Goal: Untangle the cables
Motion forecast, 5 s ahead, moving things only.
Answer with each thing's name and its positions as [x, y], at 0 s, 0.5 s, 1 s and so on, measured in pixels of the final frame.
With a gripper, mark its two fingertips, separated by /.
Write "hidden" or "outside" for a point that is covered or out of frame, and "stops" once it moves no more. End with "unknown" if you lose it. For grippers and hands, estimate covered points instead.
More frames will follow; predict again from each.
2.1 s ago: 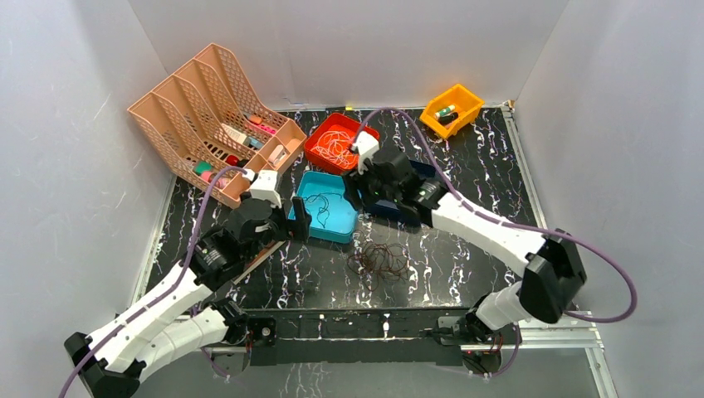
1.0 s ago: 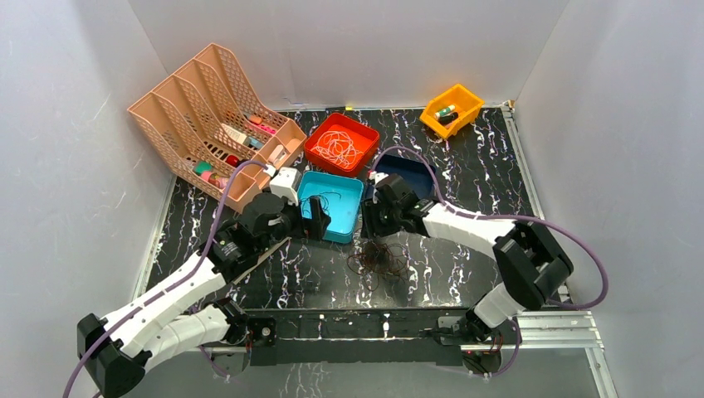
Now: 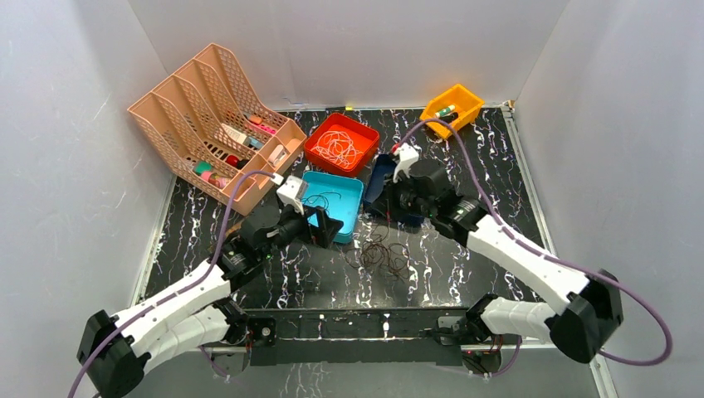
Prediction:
thin brown cable: [377, 241] [383, 230] [386, 222] [392, 205] [405, 171] [415, 171] [409, 168] [405, 169] [411, 169] [407, 165] [399, 173]
robot's left gripper: [316, 209]/[343, 222] [354, 207]/[377, 232] [373, 201]/[395, 227] [383, 222]/[389, 229] [382, 231]/[389, 238] [364, 233]/[376, 243] [339, 224]/[360, 235] [313, 226]/[342, 238] [308, 228]/[339, 239] stops
robot's right gripper: [373, 203]/[373, 203] [388, 182]/[388, 182] [386, 181]/[386, 181] [397, 156]/[397, 156] [425, 122]/[425, 122] [431, 113]/[431, 113] [414, 123]/[414, 123] [418, 132]/[418, 132] [416, 127]/[416, 127] [403, 139]/[403, 139] [400, 156]/[400, 156]

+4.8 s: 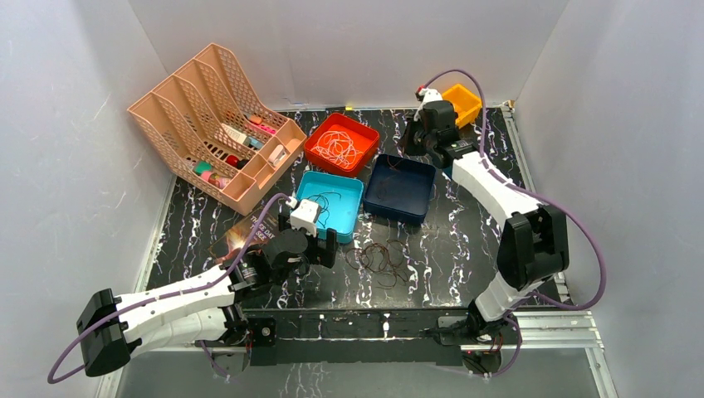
thin brown cable: [400, 165] [396, 185] [395, 191] stops
thin brown cable: [381, 259] [381, 259] [381, 259] [381, 259] [381, 259] [381, 259] [382, 259] [384, 259] [384, 248] [383, 239] [383, 237]
thin brown cable: [389, 263] [389, 263] [389, 263] [389, 263] [389, 263] [389, 263] [389, 264] [390, 264] [389, 258] [387, 252] [386, 249]
robot's left gripper: [307, 230]/[338, 242] [308, 230]/[339, 242] [312, 230]/[344, 242] [338, 228]/[364, 244] [355, 237]/[374, 252] [370, 252]/[381, 258] [368, 250]/[377, 254] [368, 252]/[375, 255] [369, 248]/[370, 249] [374, 226]/[375, 226] [377, 219]/[379, 220]
robot's right gripper: [400, 143]/[400, 143] [399, 160]/[403, 160] [408, 156]/[420, 156] [408, 192]/[420, 192] [410, 225]/[420, 225] [410, 229]/[420, 230] [410, 230]/[420, 231] [410, 230]/[420, 231] [411, 228]/[421, 229] [403, 210]/[418, 205] [392, 218]/[405, 210]

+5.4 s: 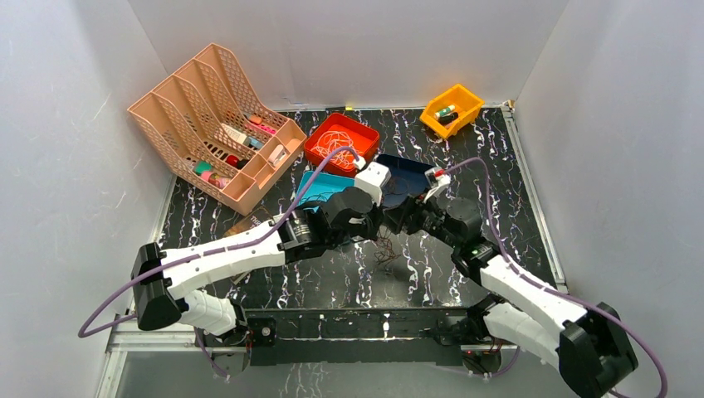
thin brown cable: [384, 239] [388, 218] [390, 198] [392, 183] [391, 175] [390, 178] [389, 185] [389, 192] stops
thin brown cable: [387, 250] [390, 234] [391, 233] [397, 243] stops
robot's left gripper: [383, 216]/[385, 217] [392, 195]/[393, 196] [392, 154]/[394, 155] [388, 125]/[390, 126] [375, 102]/[377, 104] [383, 127]/[385, 128] [381, 151]/[383, 152] [381, 154]/[382, 156] [382, 155]/[383, 157] [383, 158]/[385, 160] [375, 164]/[377, 165]
robot's right gripper: [376, 211]/[389, 207] [377, 208]/[382, 207] [381, 230]/[386, 230] [392, 252]/[397, 251] [395, 256]/[403, 255] [406, 213]/[424, 206] [392, 215]/[408, 189] [380, 216]/[394, 188] [371, 211]/[381, 185] [365, 207]/[371, 190] [372, 186]/[372, 186]

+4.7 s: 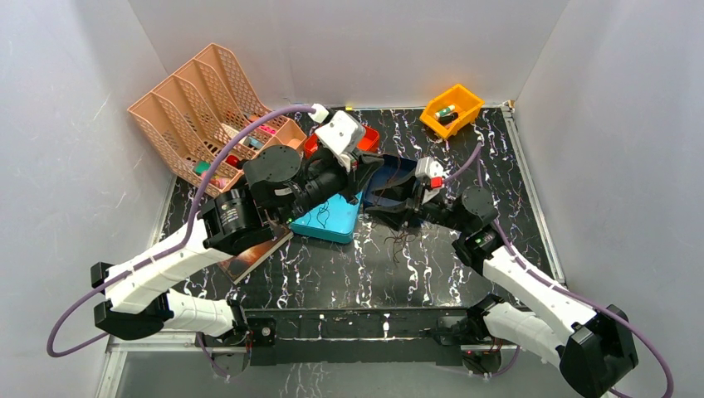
thin brown cable: [389, 195] [389, 197] [399, 199] [406, 198] [398, 189] stops
robot's left gripper: [384, 158]/[385, 160] [374, 164]/[376, 166] [337, 194]/[353, 200] [336, 210]/[354, 214] [334, 211]/[353, 215] [330, 214]/[350, 218] [330, 214]/[350, 218] [332, 216]/[352, 219] [332, 217]/[352, 220] [334, 219]/[355, 224] [367, 233]/[388, 242]
robot's right gripper: [365, 207]/[371, 190] [372, 185]/[372, 185] [405, 163]/[405, 163] [413, 147]/[413, 147] [408, 151]/[408, 151] [413, 149]/[413, 149] [413, 166]/[413, 166] [409, 172]/[421, 169] [405, 161]/[420, 158] [398, 170]/[409, 168] [419, 207]/[432, 210]

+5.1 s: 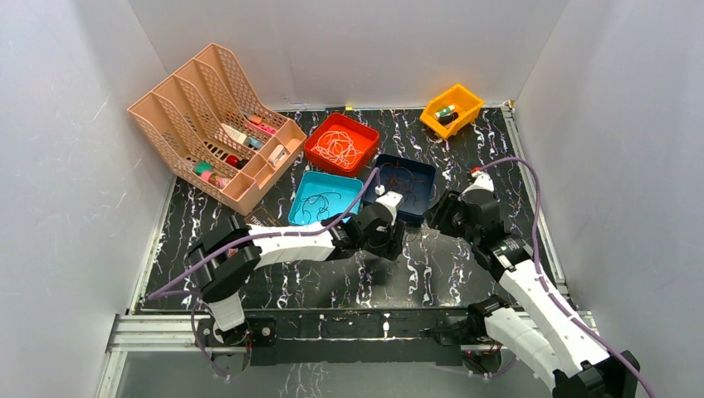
thin brown cable: [396, 244] [395, 242] [393, 231] [394, 205] [397, 167] [398, 172] [397, 178] [397, 188] stops
robot's left gripper: [386, 243]/[401, 249] [391, 238]/[392, 239] [393, 205]/[395, 206] [395, 180]/[396, 181] [401, 143]/[403, 143] [401, 147]/[402, 148] [401, 158]/[402, 159] [400, 186]/[401, 187] [399, 191]/[401, 192] [399, 179]/[407, 184] [390, 165]/[404, 173]

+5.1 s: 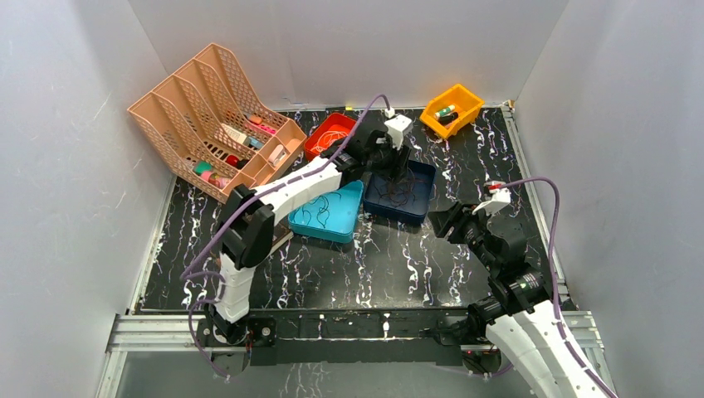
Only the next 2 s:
robot's left gripper: [394, 167]/[406, 174] [339, 163]/[361, 171] [270, 198]/[305, 199] [241, 216]/[277, 212] unknown
robot's right gripper: [430, 212]/[445, 213] [444, 189]/[470, 189] [436, 195]/[468, 193] [438, 201]/[469, 199] unknown

